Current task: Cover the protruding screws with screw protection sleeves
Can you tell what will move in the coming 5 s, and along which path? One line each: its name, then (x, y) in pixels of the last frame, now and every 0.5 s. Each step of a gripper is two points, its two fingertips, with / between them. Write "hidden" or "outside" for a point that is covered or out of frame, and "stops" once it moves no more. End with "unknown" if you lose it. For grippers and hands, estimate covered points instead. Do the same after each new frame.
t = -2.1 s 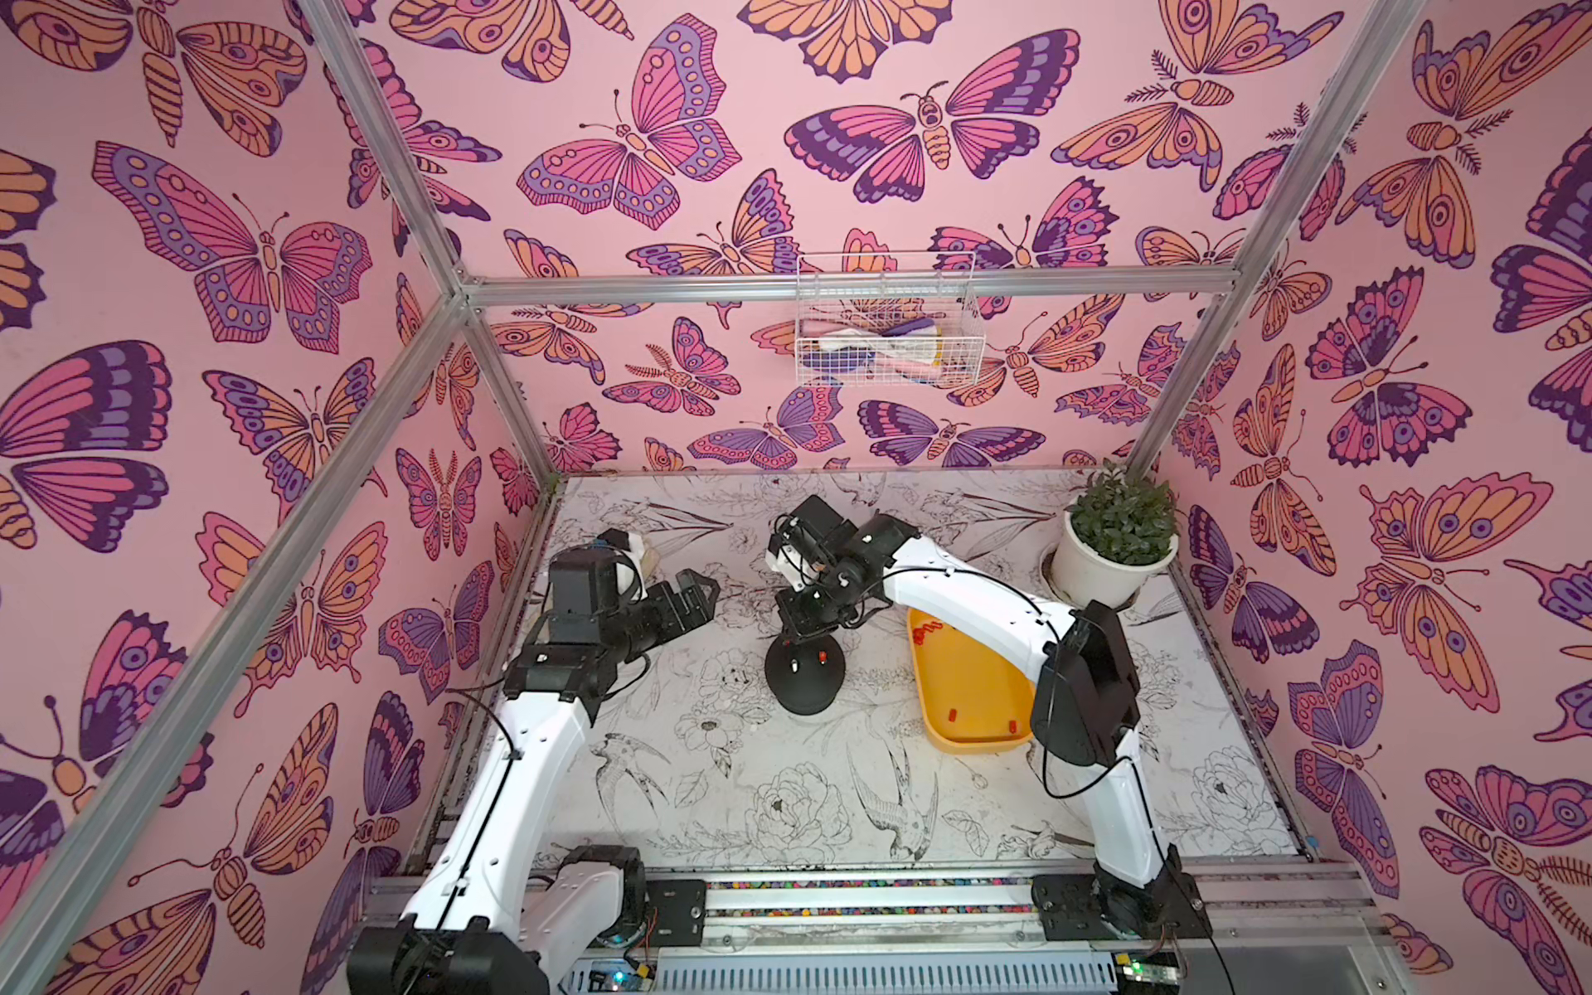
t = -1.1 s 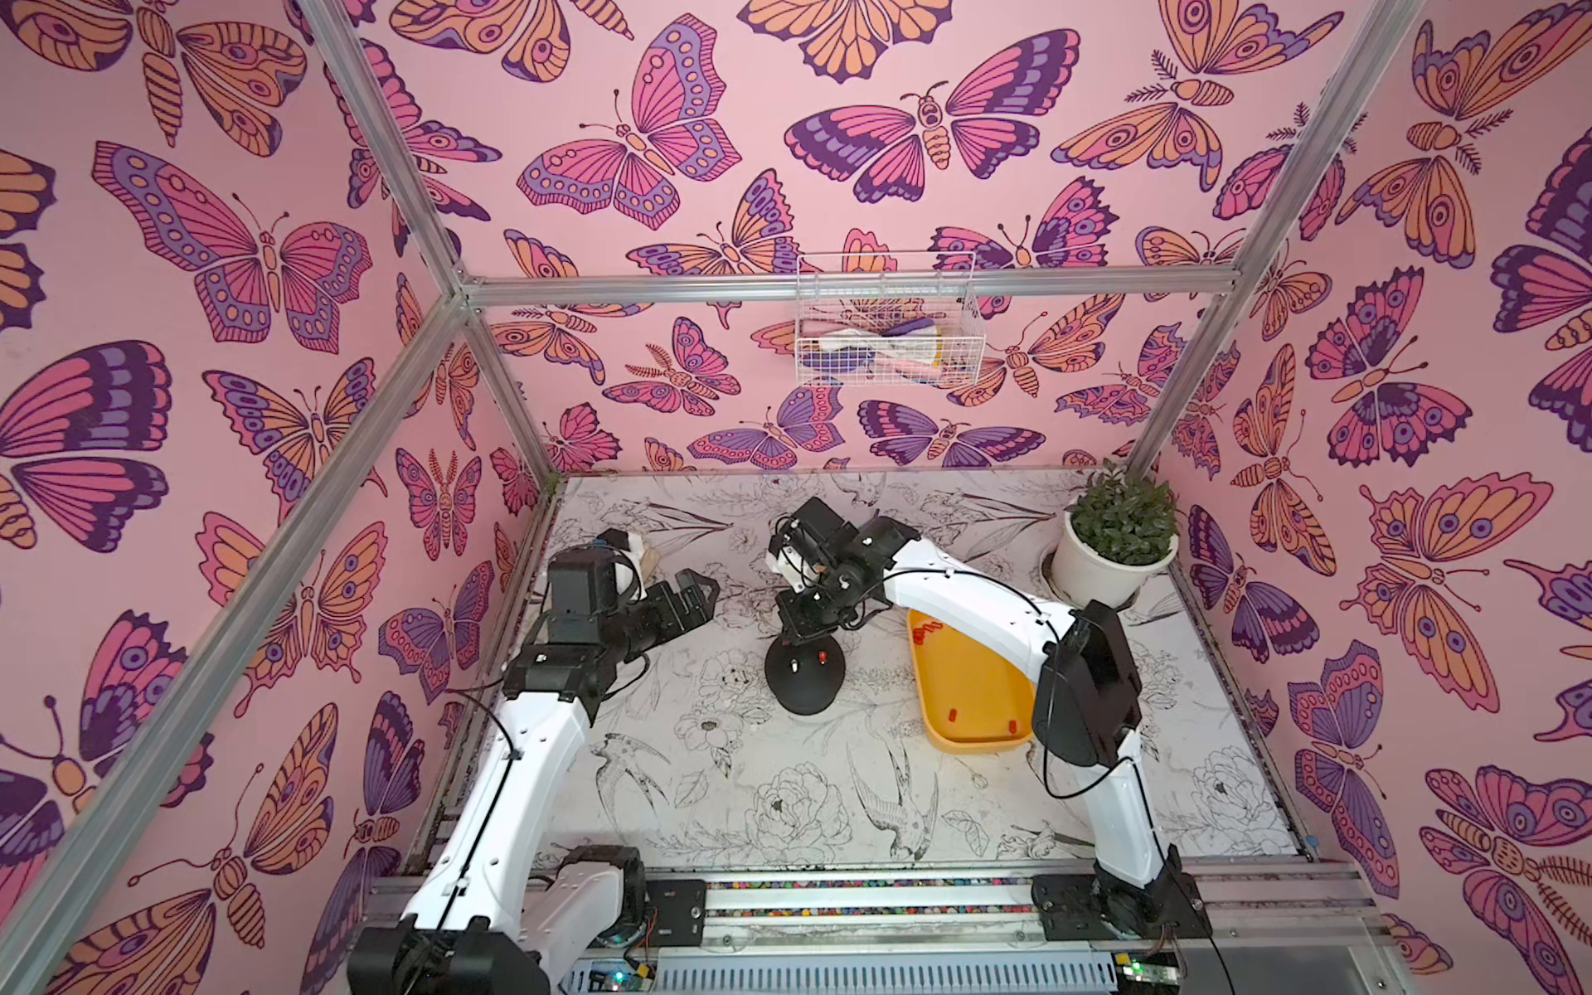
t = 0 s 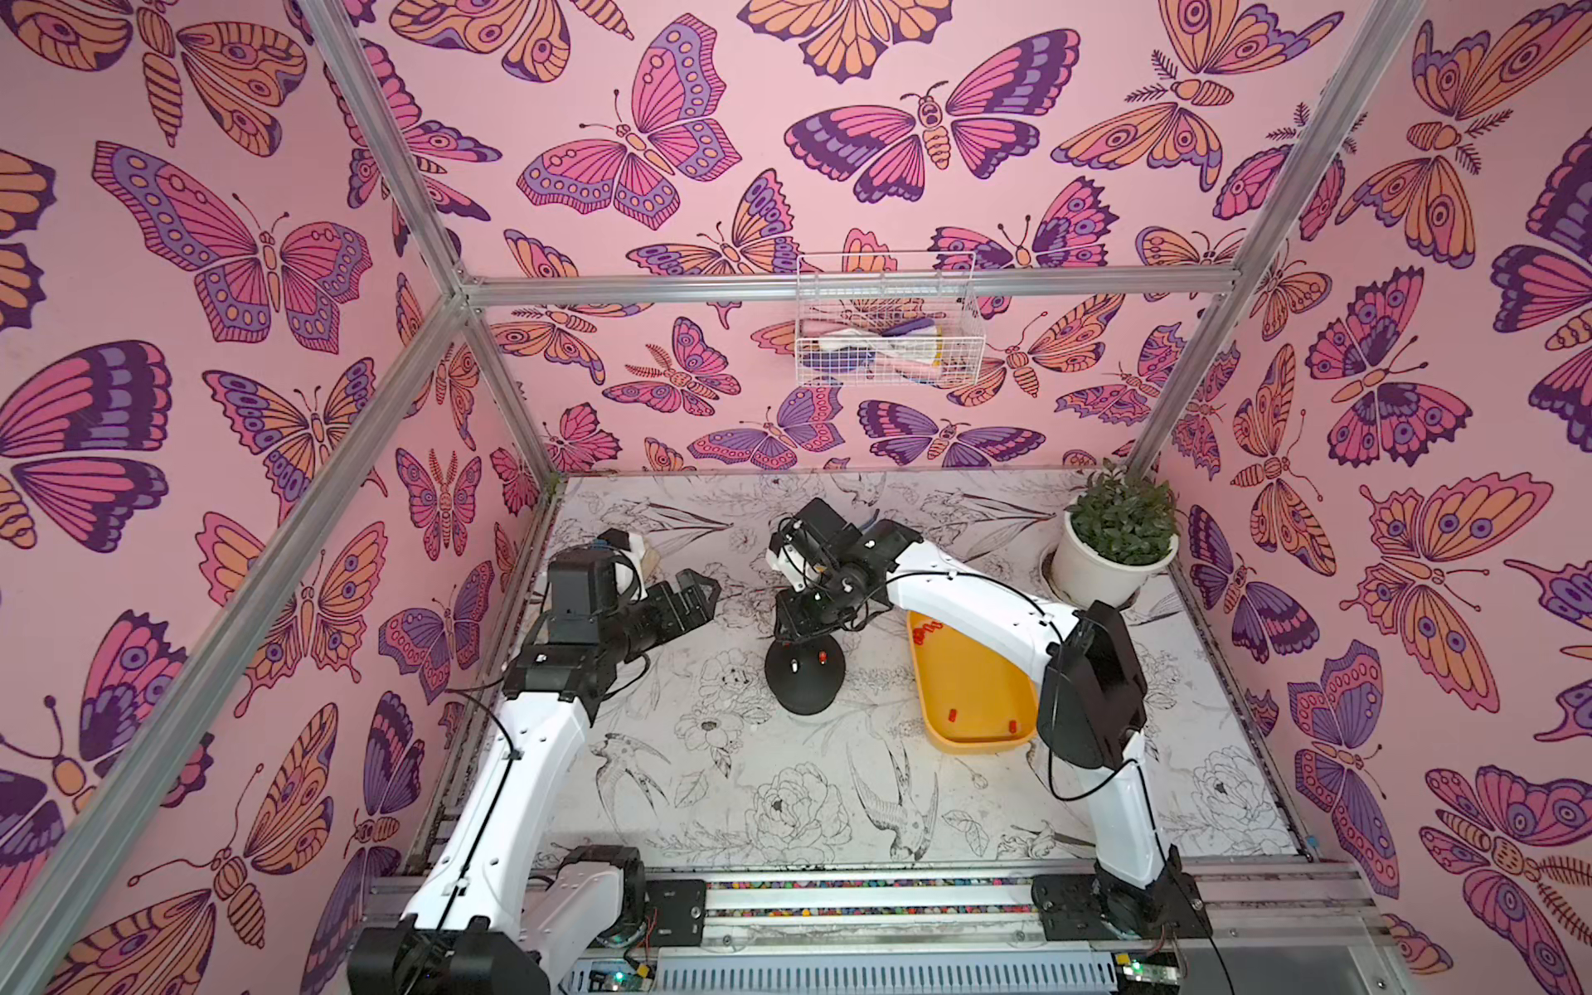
robot's left gripper: (667, 612)/(717, 586) (638, 605)/(696, 580) (685, 593)/(747, 579) (715, 579)/(777, 572) (718, 568)/(780, 562) stops
robot's right gripper: (775, 637)/(792, 631) (922, 531)/(950, 528) (965, 605)/(995, 601) (964, 623)/(990, 621) (953, 626)/(975, 627) (951, 623)/(970, 626) stops

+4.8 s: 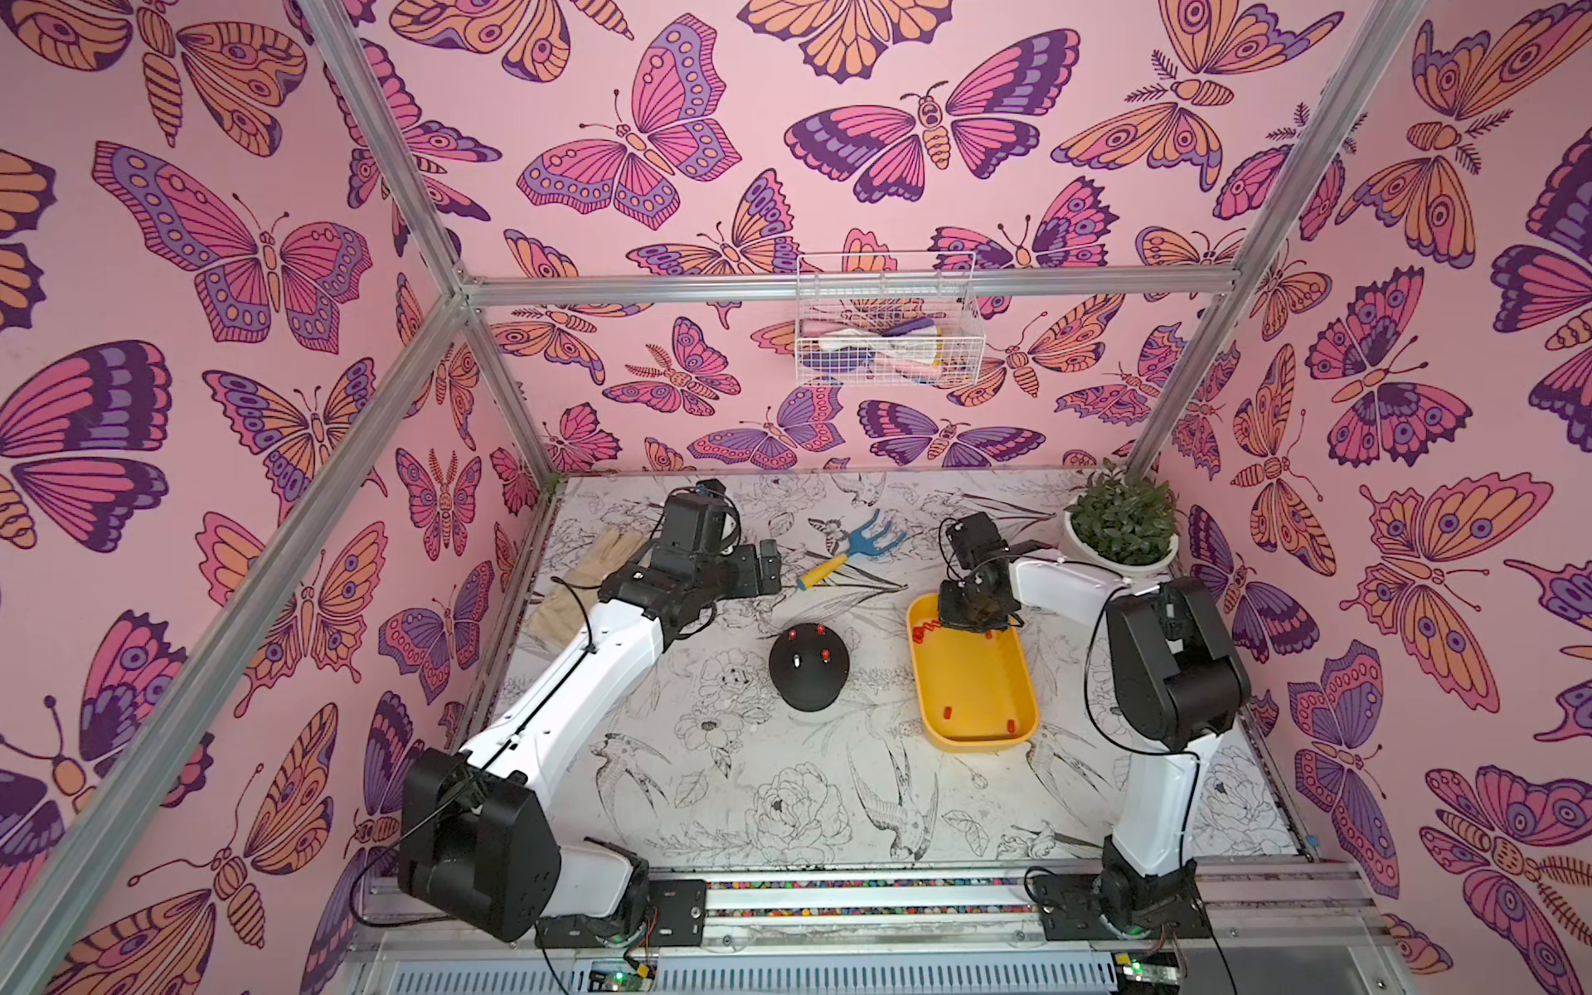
robot's left gripper: (718, 566)/(780, 560) (713, 564)/(776, 558) (704, 572)/(769, 567) (704, 576)/(768, 571) (704, 576)/(768, 571) (703, 576)/(768, 571) (703, 577)/(768, 571) (703, 577)/(767, 572) (702, 577)/(767, 572) (705, 578)/(769, 572) (761, 584)/(824, 586)
robot's right gripper: (952, 623)/(958, 623) (964, 637)/(969, 637) (980, 657)/(984, 658) (976, 678)/(981, 679) (974, 683)/(980, 683) (970, 679)/(982, 680) (974, 680)/(983, 681) (974, 680)/(982, 681) (976, 682)/(981, 682) (977, 678)/(981, 678) (977, 643)/(982, 643)

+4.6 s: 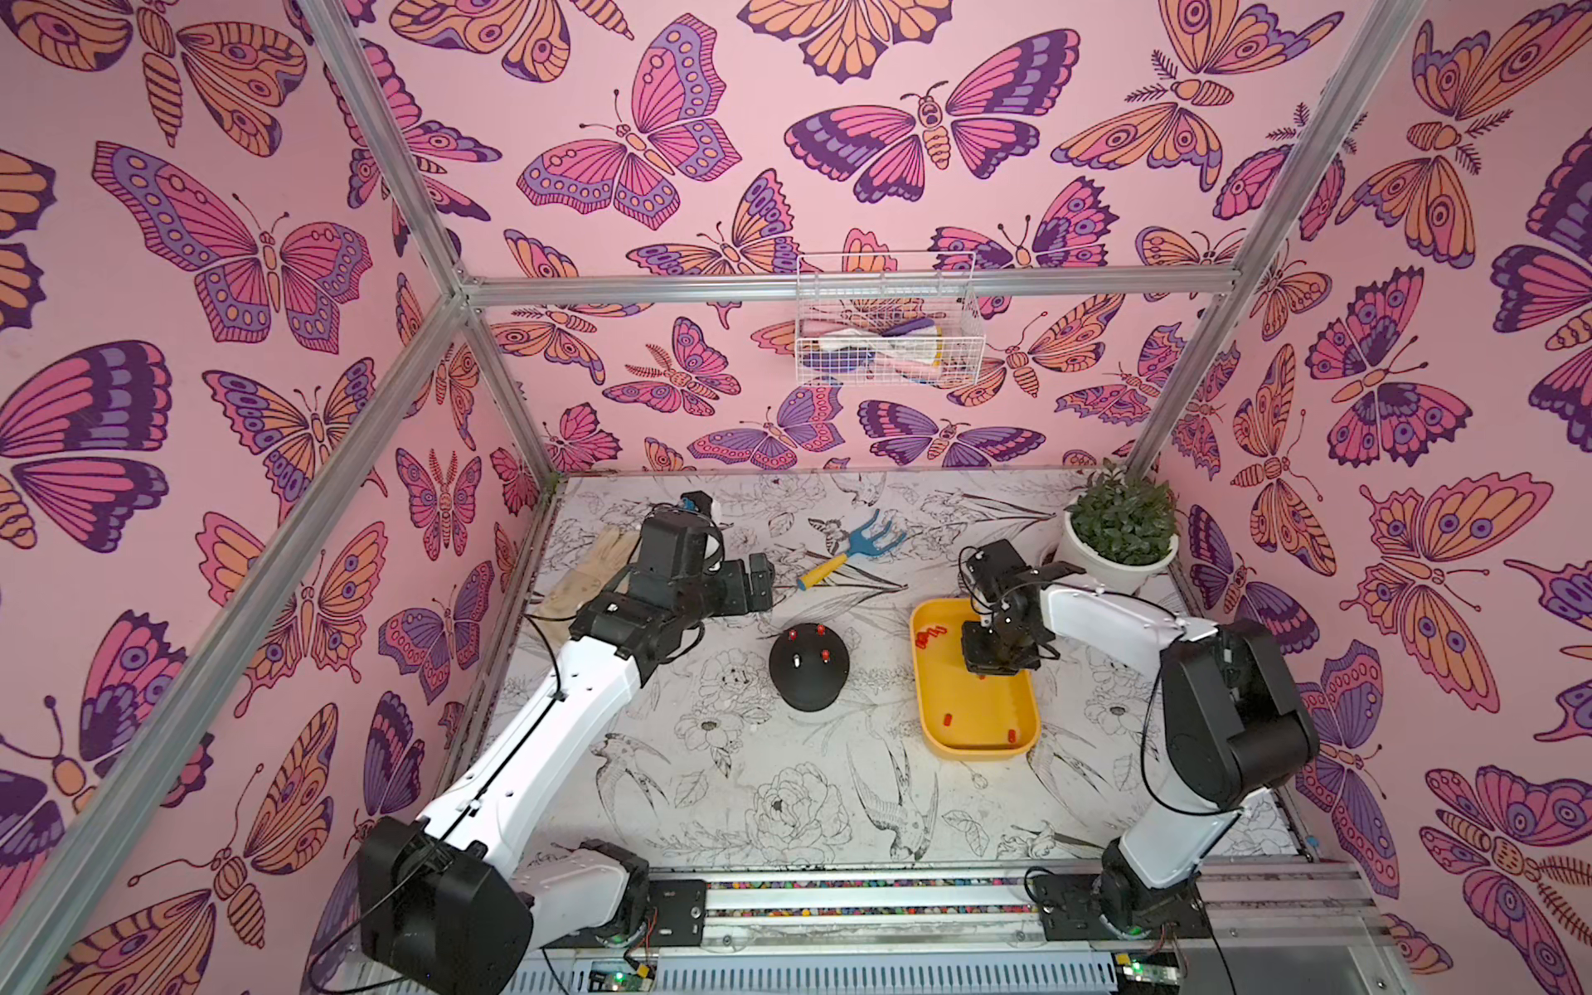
robot's left gripper: (711, 576)/(774, 571) (782, 593)/(845, 599) (831, 605)/(894, 616) (868, 613)/(929, 625) (887, 602)/(946, 613) (901, 587)/(960, 598) (898, 584)/(956, 593) (893, 581)/(951, 589) (891, 580)/(948, 587) (867, 593)/(926, 598) (743, 588)/(802, 580)
robot's right gripper: (977, 670)/(982, 671) (976, 636)/(981, 636) (963, 608)/(968, 608) (949, 586)/(954, 587) (944, 576)/(948, 577) (942, 574)/(947, 576) (943, 574)/(947, 576) (944, 574)/(949, 576) (944, 573)/(948, 575) (942, 577)/(946, 579) (885, 602)/(890, 601)

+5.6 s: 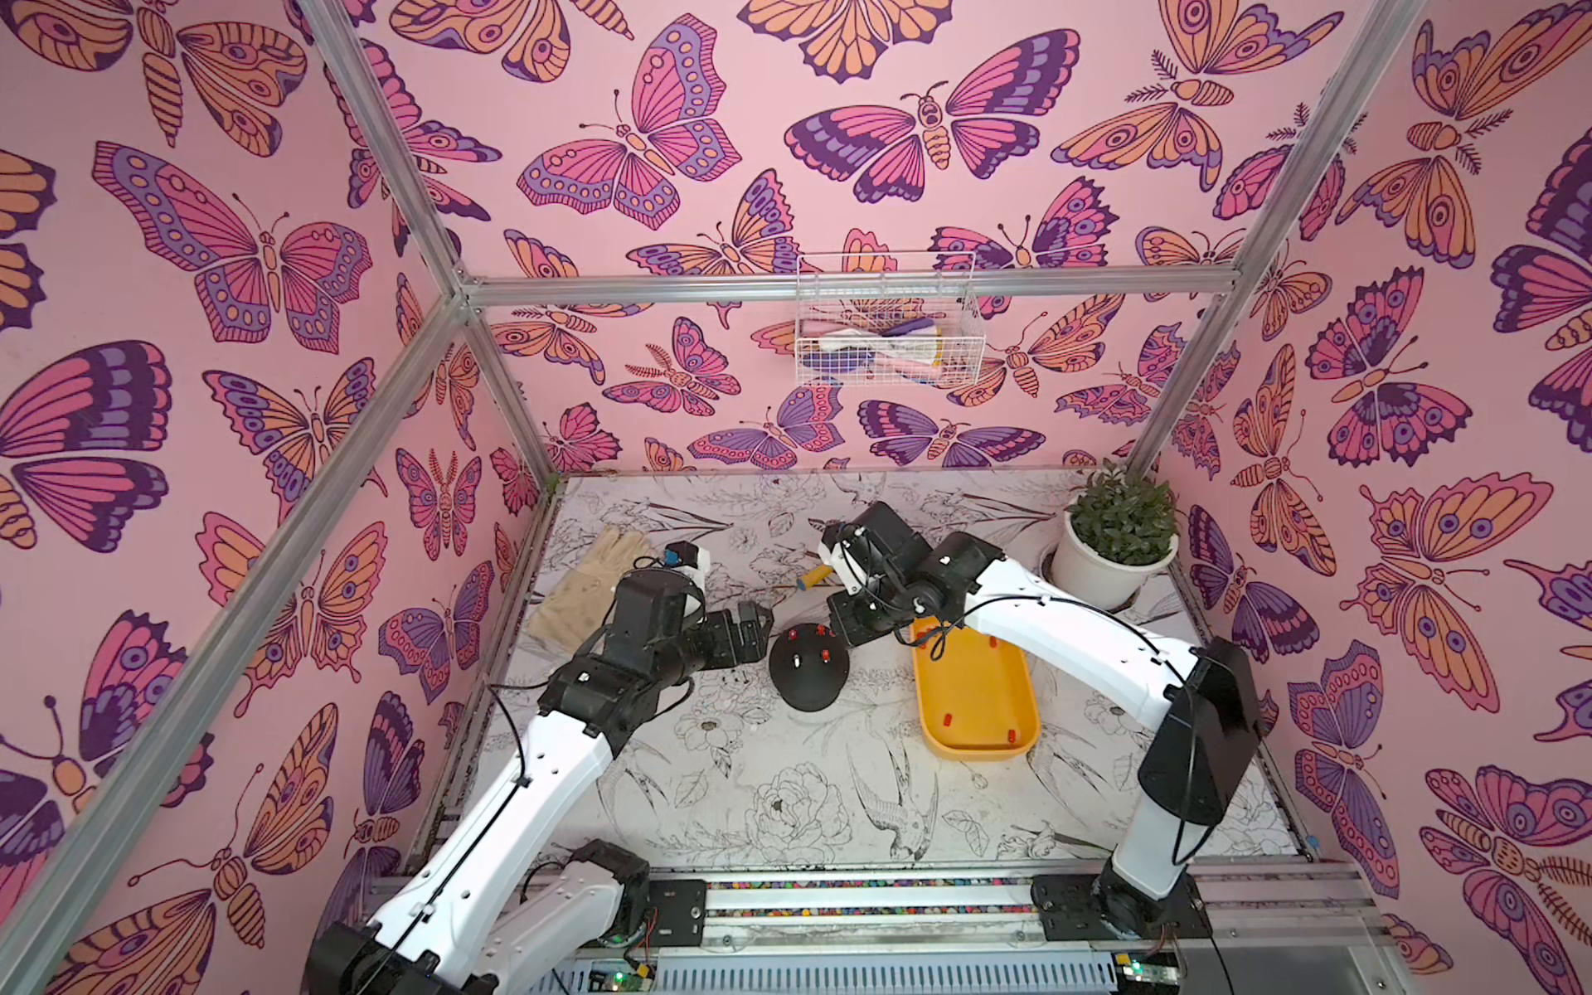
robot's right gripper: (831, 629)/(836, 628) (810, 638)/(815, 636) (806, 648)/(810, 646) (803, 654)/(808, 651) stops

